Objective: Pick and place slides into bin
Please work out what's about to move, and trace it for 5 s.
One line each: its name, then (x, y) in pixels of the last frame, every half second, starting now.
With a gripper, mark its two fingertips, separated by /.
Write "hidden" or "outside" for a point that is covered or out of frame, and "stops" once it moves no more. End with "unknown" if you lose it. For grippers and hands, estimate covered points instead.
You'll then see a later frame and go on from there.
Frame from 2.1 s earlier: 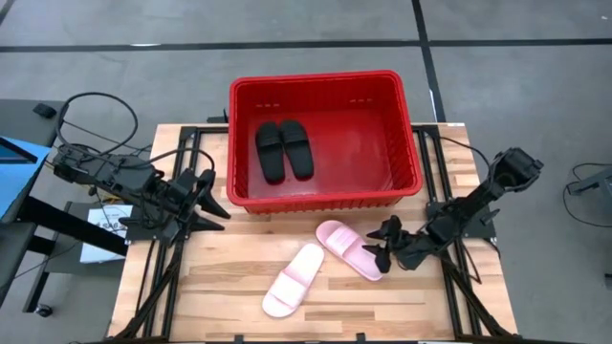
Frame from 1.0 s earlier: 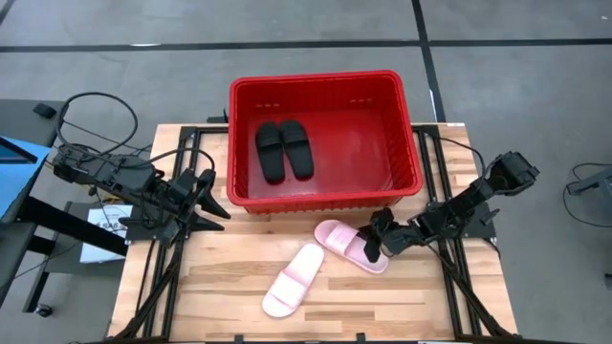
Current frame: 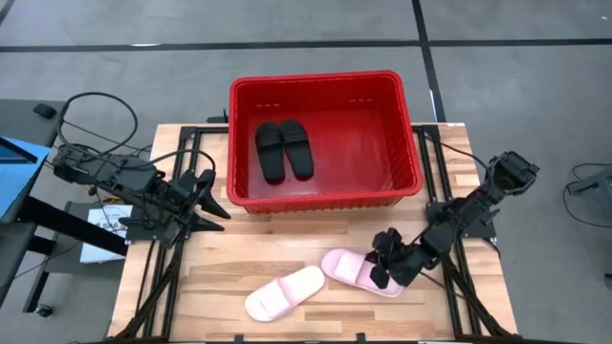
pink slide sandal: (362, 272) (367, 269) (357, 204) (355, 147) (359, 129) (364, 130) (368, 138) (369, 140) (373, 146) (378, 154) (379, 155)
robot's left gripper: (229, 219)/(224, 228) (229, 219)/(224, 228) (229, 218)/(224, 228) (230, 206)/(226, 217) (220, 145)/(223, 157) (188, 117)/(194, 128) stops
robot's right gripper: (364, 257)/(364, 257) (370, 251)/(370, 251) (365, 192)/(365, 192) (374, 123)/(374, 123) (375, 115)/(375, 115) (377, 122)/(377, 122) (382, 130)/(382, 130) (381, 131)/(381, 131) (377, 133)/(383, 132) (372, 138)/(380, 136) (370, 150)/(375, 144)

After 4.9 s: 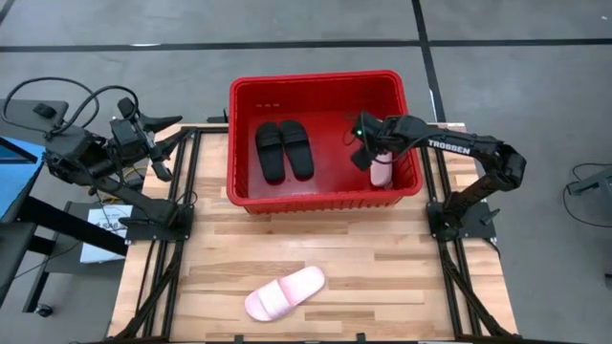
pink slide sandal: (379, 155) (379, 155) (379, 155) (379, 155) (379, 155) (378, 153) (374, 153) (368, 154) (364, 152) (370, 147) (374, 152)
robot's right gripper: (368, 149)/(374, 143) (375, 154)/(376, 146) (375, 149)/(374, 142) (377, 149)/(375, 142) (376, 145)/(375, 138) (376, 150)/(376, 150) (369, 144)/(369, 144) (370, 144)/(370, 144) (362, 143)/(362, 143) (376, 139)/(375, 138) (381, 144)/(380, 140)

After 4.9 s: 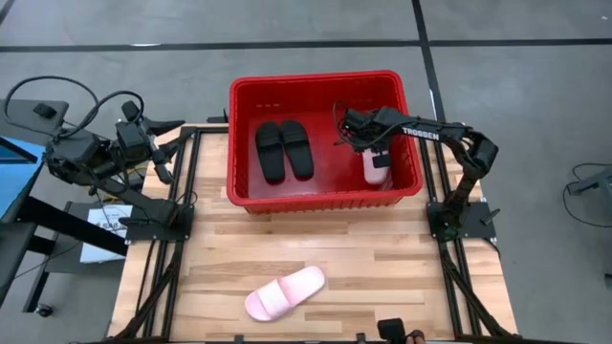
robot's left gripper: (187, 123)/(193, 133) (188, 123)/(193, 133) (188, 123)/(193, 133) (188, 124)/(194, 134) (196, 138)/(198, 148) (200, 141)/(203, 150) (206, 150)/(209, 157) (222, 160)/(226, 167) (216, 174)/(218, 182) (207, 175)/(208, 183) (207, 175)/(208, 184)
robot's right gripper: (380, 144)/(379, 140) (378, 147)/(376, 139) (376, 136)/(374, 122) (361, 110)/(368, 96) (344, 121)/(354, 109) (341, 200)/(350, 186) (330, 267)/(337, 251) (326, 262)/(328, 245) (290, 275)/(296, 258) (284, 295)/(287, 278) (303, 275)/(302, 262)

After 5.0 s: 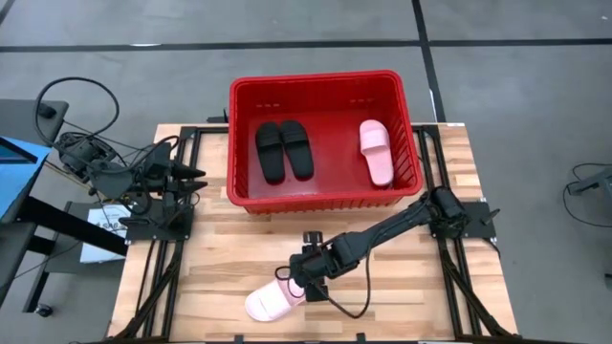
pink slide sandal: (284, 293) (284, 293) (284, 293) (284, 293) (284, 293) (284, 293) (280, 296) (276, 300) (272, 303) (269, 304) (267, 304)
robot's right gripper: (303, 275)/(302, 262) (306, 280)/(303, 269) (323, 280)/(321, 269) (306, 281)/(303, 271) (290, 281)/(284, 272) (284, 283)/(277, 275) (277, 282)/(271, 275) (278, 293)/(271, 285) (267, 294)/(260, 286) (272, 294)/(264, 288) (264, 298)/(256, 292)

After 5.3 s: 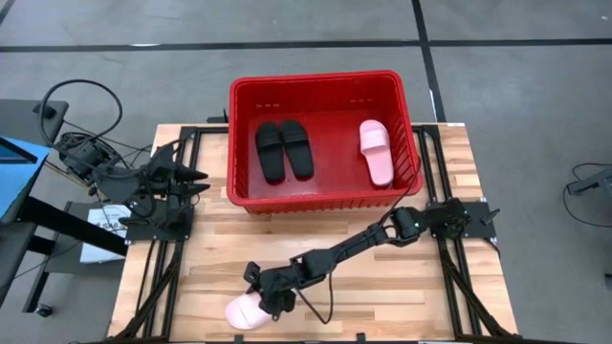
pink slide sandal: (265, 305) (270, 291) (262, 265) (282, 169) (308, 151) (333, 133) (342, 129) (339, 135) (339, 142) stops
robot's left gripper: (209, 177)/(211, 186) (208, 177)/(210, 186) (206, 183)/(208, 192) (207, 183)/(208, 192) (205, 171)/(207, 180) (200, 149)/(204, 158) stops
robot's right gripper: (254, 300)/(246, 294) (253, 278)/(253, 277) (256, 244)/(256, 244) (297, 152)/(297, 152) (332, 90)/(332, 90) (355, 97)/(355, 97) (355, 116)/(355, 116) (354, 121)/(354, 121) (353, 134)/(353, 134) (351, 134)/(352, 133) (347, 134)/(351, 131)

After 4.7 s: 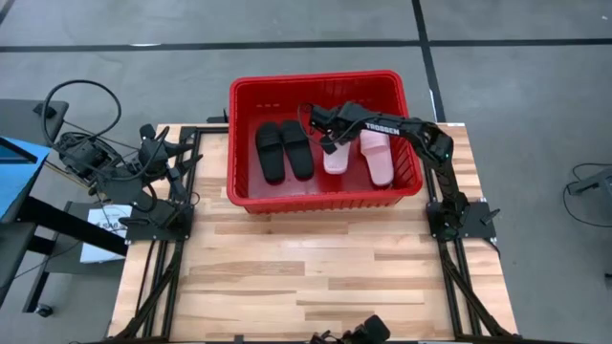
robot's left gripper: (198, 146)/(203, 155) (199, 148)/(204, 157) (199, 148)/(204, 157) (199, 148)/(204, 157) (199, 148)/(204, 157) (199, 147)/(204, 156) (184, 127)/(191, 136) (171, 125)/(176, 132) (199, 165)/(199, 172) (202, 170)/(201, 178) (204, 171)/(204, 179)
robot's right gripper: (348, 135)/(351, 132) (347, 135)/(351, 132) (348, 136)/(351, 133) (349, 139)/(353, 136) (347, 142)/(356, 133) (343, 133)/(351, 120) (371, 85)/(387, 73) (399, 115)/(406, 100) (400, 170)/(395, 152) (415, 208)/(404, 193) (405, 231)/(394, 217)

